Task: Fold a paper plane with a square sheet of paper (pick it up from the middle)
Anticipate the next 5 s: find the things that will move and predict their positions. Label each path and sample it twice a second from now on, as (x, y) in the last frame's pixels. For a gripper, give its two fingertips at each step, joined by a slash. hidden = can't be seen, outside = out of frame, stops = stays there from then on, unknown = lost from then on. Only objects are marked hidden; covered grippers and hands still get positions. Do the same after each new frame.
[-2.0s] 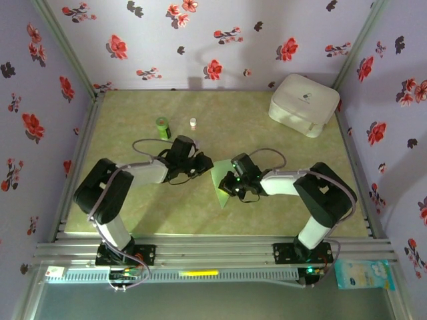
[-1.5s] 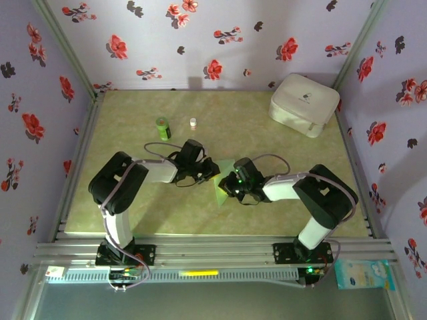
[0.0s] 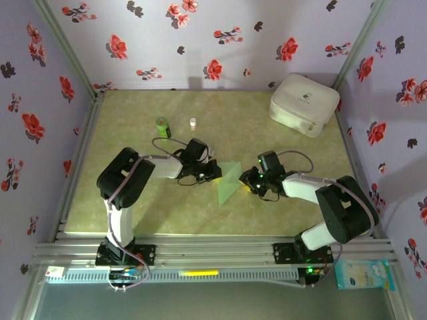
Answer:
robot's left gripper: (222, 176)/(222, 176) (222, 176)/(222, 176) (222, 176)/(222, 176) (222, 176)/(222, 176) (222, 176)/(222, 176) (222, 176)/(222, 176) (223, 162)/(224, 161) (224, 173)/(224, 172) (220, 178)/(221, 178) stops
robot's right gripper: (241, 180)/(245, 184) (239, 182)/(242, 186) (236, 184)/(240, 188) (236, 178)/(239, 182) (238, 174)/(241, 178) (237, 173)/(239, 175) (239, 174)/(239, 174) (235, 174)/(236, 175) (230, 170)/(232, 174) (232, 171)/(234, 174) (233, 174)/(234, 174)

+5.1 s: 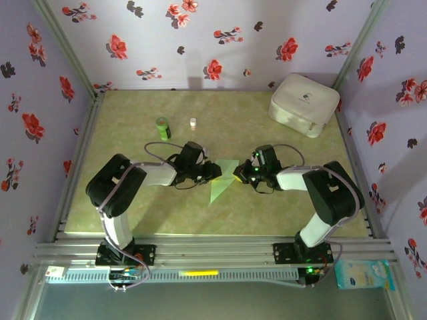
robot's left gripper: (219, 176)/(222, 174) (221, 179)/(227, 179) (223, 180)/(233, 186) (218, 179)/(228, 184) (216, 181)/(225, 187) (219, 179)/(224, 183) (219, 181)/(222, 182) stops
robot's right gripper: (234, 174)/(234, 174) (236, 169)/(236, 169) (236, 169)/(236, 169) (236, 169)/(236, 169) (235, 167)/(235, 167) (235, 167)/(235, 167) (235, 166)/(236, 167) (238, 164)/(239, 168) (236, 164)/(236, 165) stops

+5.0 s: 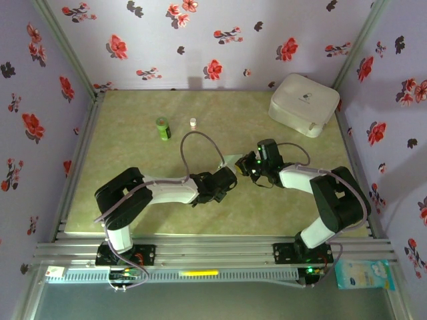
robot's left gripper: (218, 182)/(220, 184) (217, 182)/(220, 184) (217, 181)/(221, 184) (217, 182)/(220, 184) (219, 181)/(220, 182) (220, 181)/(220, 181) (223, 185)/(223, 185) (225, 185)/(225, 185) stops
robot's right gripper: (236, 165)/(236, 165) (236, 165)/(236, 165) (236, 165)/(236, 165) (236, 165)/(236, 165) (236, 165)/(236, 165) (236, 164)/(237, 166) (247, 160)/(249, 163) (248, 163)/(251, 167) (247, 165)/(250, 169) (245, 168)/(246, 170) (241, 170)/(241, 171)

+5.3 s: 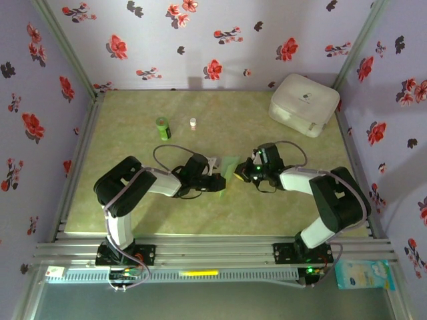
robot's left gripper: (226, 184)/(226, 184) (223, 186)/(223, 186) (222, 186)/(222, 186) (221, 187)/(221, 187) (221, 187)/(221, 187) (221, 187)/(222, 187) (222, 187)/(222, 187) (222, 187)/(222, 187) (221, 187)/(222, 187) (219, 191)/(220, 191) (219, 193)/(220, 193)
robot's right gripper: (235, 172)/(235, 172) (233, 171)/(233, 171) (231, 171)/(231, 171) (224, 174)/(224, 174) stops

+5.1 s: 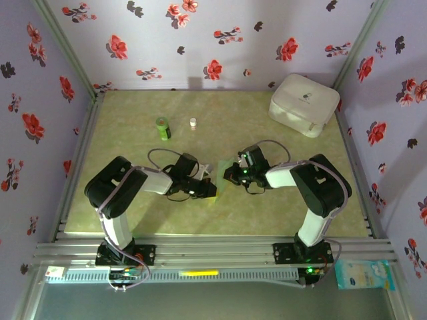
robot's left gripper: (219, 195)/(219, 195) (217, 198)/(218, 198) (215, 200)/(216, 200) (215, 202)/(216, 202) (214, 204)/(216, 204) (219, 185)/(221, 185) (228, 184)/(228, 184) (227, 191)/(227, 191) (224, 198)/(224, 198) (224, 201)/(224, 201) (224, 194)/(224, 194)

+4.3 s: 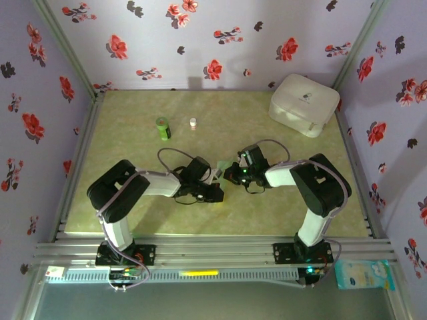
robot's left gripper: (224, 200)/(224, 200) (221, 204)/(221, 204) (226, 186)/(226, 186) (222, 189)/(222, 189) (221, 191)/(221, 191) stops
robot's right gripper: (225, 177)/(225, 177) (225, 177)/(225, 177) (224, 177)/(224, 177) (224, 177)/(224, 177) (228, 176)/(229, 177) (228, 171)/(229, 172) (226, 176)/(226, 176) (231, 171)/(232, 171) (240, 164)/(240, 164) (245, 155)/(246, 155) (229, 171)/(229, 171)

